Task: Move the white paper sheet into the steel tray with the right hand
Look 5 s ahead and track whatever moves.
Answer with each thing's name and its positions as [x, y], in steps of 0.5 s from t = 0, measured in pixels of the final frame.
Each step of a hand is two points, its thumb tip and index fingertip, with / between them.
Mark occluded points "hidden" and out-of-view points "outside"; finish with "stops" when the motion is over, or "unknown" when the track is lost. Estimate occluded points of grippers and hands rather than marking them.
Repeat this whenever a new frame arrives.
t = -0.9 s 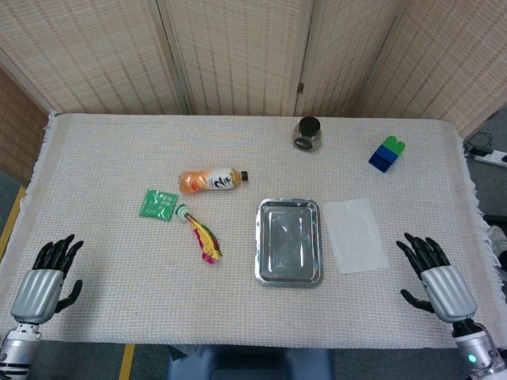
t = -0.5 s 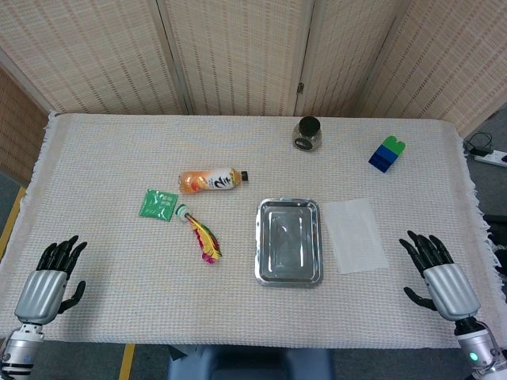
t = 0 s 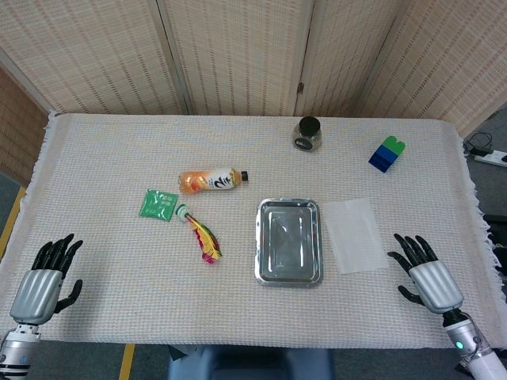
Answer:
white paper sheet: [356, 236] [356, 236] [356, 236] [356, 236] [353, 235] [358, 245] [356, 238] [348, 235] [320, 236] [299, 231] [296, 236]
left robot hand: [80, 280]/[82, 241] [82, 283]/[84, 243] [80, 282]/[82, 242] [77, 281]/[80, 242] [74, 279]/[76, 240] [74, 279]/[75, 240] [75, 278]/[76, 239] [74, 278]/[75, 239] [70, 277]/[69, 237] [66, 276]/[64, 236] [68, 279]/[68, 239]
right robot hand: [398, 287]/[388, 253] [400, 279]/[390, 254] [390, 272]/[381, 251] [385, 269]/[376, 251] [381, 266]/[372, 249] [382, 269]/[376, 260] [380, 263]/[375, 249] [362, 256]/[357, 239] [327, 246]/[320, 230] [318, 249]/[310, 234] [321, 260]/[314, 249]

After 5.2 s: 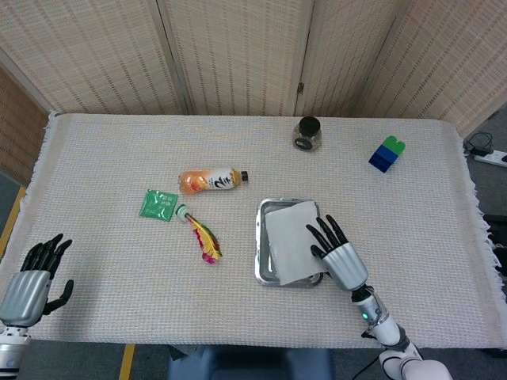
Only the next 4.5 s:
left robot hand: [71, 280]/[71, 241] [69, 280]/[69, 240] [68, 279]/[67, 239] [66, 279]/[68, 243] [67, 281]/[72, 251] stops
right robot hand: [320, 265]/[314, 255] [323, 269]/[318, 262] [316, 269]/[311, 260] [312, 282]/[295, 237] [309, 284]/[288, 235] [309, 284]/[288, 234] [309, 284]/[287, 237] [312, 283]/[292, 241] [319, 281]/[295, 243] [339, 269]/[320, 229]

